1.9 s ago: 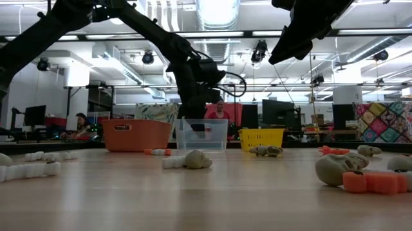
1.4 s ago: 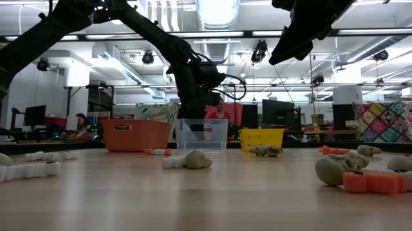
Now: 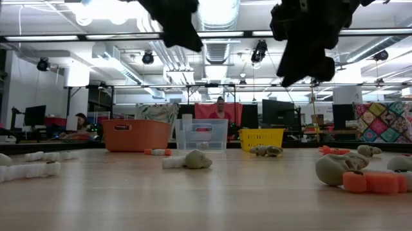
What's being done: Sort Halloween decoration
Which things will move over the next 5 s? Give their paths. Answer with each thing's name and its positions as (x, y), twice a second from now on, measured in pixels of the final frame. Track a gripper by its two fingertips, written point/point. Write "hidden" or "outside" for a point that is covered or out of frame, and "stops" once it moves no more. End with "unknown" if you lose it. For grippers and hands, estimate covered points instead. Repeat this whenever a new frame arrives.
white ghost decoration: (35, 170) (35, 170) (35, 170) (35, 170) (35, 170) (35, 170) (35, 170) (35, 170) (35, 170) (36, 169) (40, 156)
robot's left gripper: (198, 48)/(199, 44) (178, 32)/(179, 27) (162, 56)/(160, 51) (161, 74)/(157, 68) (117, 111)/(103, 96) (80, 103)/(68, 84) (74, 109)/(61, 97) (66, 141)/(51, 143) (62, 159)/(48, 166) (58, 164)/(52, 167) (55, 162)/(55, 162)
robot's right gripper: (281, 79)/(285, 87) (330, 97)/(335, 104) (353, 97)/(355, 103) (344, 99)/(344, 104) stops

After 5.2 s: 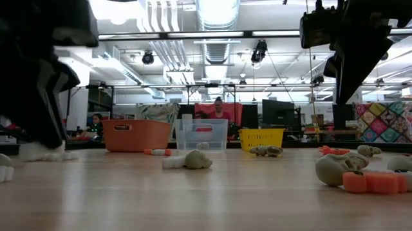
white ghost decoration: (42, 148) (115, 81) (147, 89) (154, 113) hidden hidden hidden hidden hidden hidden hidden
robot's left gripper: (63, 139)/(63, 139) (129, 76)/(129, 76) (149, 90)/(149, 90) (156, 113)/(156, 113) (151, 133)/(151, 133) (146, 132)/(148, 133) (159, 100)/(161, 99) (166, 62)/(166, 58) (168, 45)/(167, 40) (170, 51)/(170, 47) (170, 51)/(170, 47)
robot's right gripper: (345, 99)/(342, 103) (345, 99)/(341, 103) (322, 98)/(321, 101) (292, 97)/(292, 98) (284, 101)/(286, 101) (283, 100)/(286, 101) (277, 97)/(281, 99) (261, 86)/(265, 89) (264, 93)/(267, 97) (280, 122)/(284, 123) (272, 129)/(280, 129)

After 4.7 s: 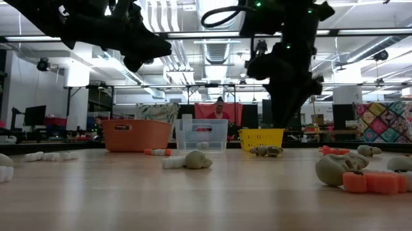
small beige skull: (274, 151) (274, 151) (274, 151) (274, 151) (272, 147) (268, 136) (251, 107) (234, 105) (216, 111) (200, 118) (196, 131)
robot's left gripper: (170, 51)/(170, 47) (170, 51)/(170, 47) (170, 51)/(170, 47) (170, 51)/(170, 47) (170, 51)/(170, 46) (170, 50)/(170, 46) (170, 49)/(170, 45) (171, 48)/(170, 44) (165, 33)/(164, 29) (157, 21)/(156, 16) (158, 24)/(157, 20)
robot's right gripper: (277, 127)/(281, 127) (274, 132)/(284, 131) (275, 140)/(285, 138) (273, 154)/(282, 151) (276, 158)/(278, 157) (274, 144)/(274, 144) (254, 111)/(254, 111) (217, 94)/(217, 94) (204, 100)/(204, 100) (202, 123)/(202, 123) (200, 128)/(200, 128)

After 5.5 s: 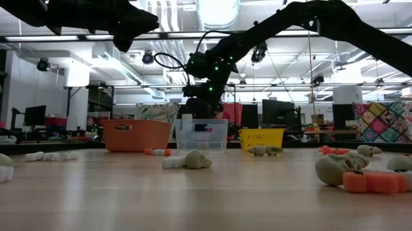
white ghost decoration: (68, 155) (68, 155) (68, 155) (68, 155) (68, 155) (68, 155) (68, 155) (68, 155) (89, 140) (124, 93) (143, 89)
robot's left gripper: (158, 24)/(157, 20) (158, 33)/(157, 28) (156, 24)/(154, 17) (135, 78)/(136, 71) (75, 109)/(78, 106) (74, 132)/(80, 130) (69, 151)/(75, 154) (75, 157)/(77, 158) (98, 142)/(98, 142) (131, 92)/(131, 92) (149, 87)/(149, 87)
robot's right gripper: (198, 130)/(200, 130) (206, 112)/(209, 112) (213, 90)/(214, 92) (229, 73)/(229, 76) (234, 75)/(234, 78) (231, 74)/(231, 77) (231, 74)/(231, 77) (228, 73)/(228, 76) (228, 73)/(228, 76) (248, 80)/(248, 83) (260, 74)/(259, 78)

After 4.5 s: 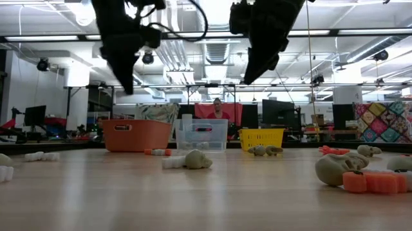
white ghost decoration: (124, 93) (143, 89) (142, 110) hidden hidden hidden hidden hidden hidden hidden hidden
robot's left gripper: (131, 92)/(131, 92) (149, 87)/(149, 87) (143, 117)/(143, 117) (143, 138)/(144, 138) (143, 138)/(144, 139) (143, 129)/(145, 130) (153, 85)/(155, 84) (161, 46)/(161, 43) (163, 39)/(164, 35) stops
robot's right gripper: (248, 80)/(248, 83) (260, 74)/(259, 78) (269, 70)/(267, 75) (267, 71)/(266, 75) (264, 72)/(264, 76) (264, 72)/(263, 76) (258, 74)/(258, 77) (253, 78)/(255, 80) (274, 92)/(276, 93) (308, 107)/(310, 107) (321, 136)/(323, 135)

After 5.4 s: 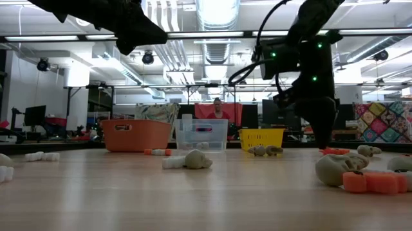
orange pumpkin decoration: (328, 151) (326, 150) (321, 151) (319, 152) (319, 152) (319, 152) (315, 147) (311, 143) (306, 138) (272, 116) (254, 105)
robot's right gripper: (325, 148)/(326, 146) (320, 151)/(321, 149) (310, 147)/(310, 147) (298, 125)/(298, 125) (310, 122)/(310, 122) (315, 141)/(319, 139) (314, 158)/(319, 154) (313, 155)/(314, 155) (301, 136)/(302, 136) (262, 99)/(263, 100) (257, 120)/(258, 120)

